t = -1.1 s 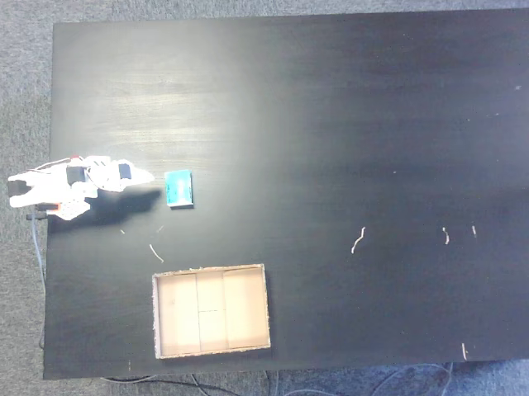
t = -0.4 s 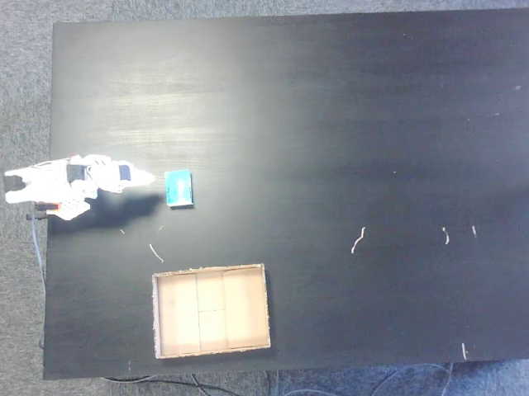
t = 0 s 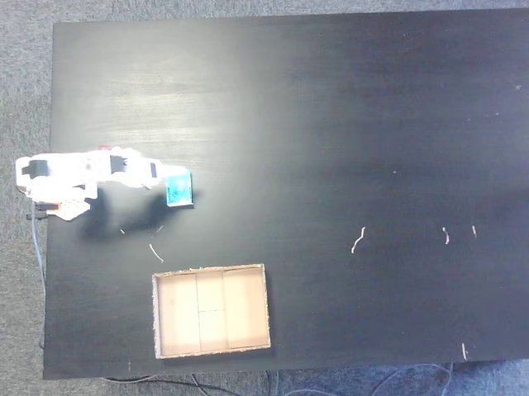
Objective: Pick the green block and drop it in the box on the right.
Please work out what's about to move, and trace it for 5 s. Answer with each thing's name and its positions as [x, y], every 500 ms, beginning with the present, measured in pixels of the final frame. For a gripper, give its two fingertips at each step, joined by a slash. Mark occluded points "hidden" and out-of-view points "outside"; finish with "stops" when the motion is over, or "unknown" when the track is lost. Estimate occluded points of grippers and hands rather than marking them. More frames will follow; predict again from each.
teal block: [179, 188] [176, 189] [171, 191] [176, 269] [204, 323] stops
gripper: [157, 181]/[184, 175] [156, 183]/[188, 178] [159, 188]/[173, 186] [173, 278]/[183, 283] [179, 306]/[207, 323] [152, 184]/[153, 184] [156, 181]/[156, 181] stops

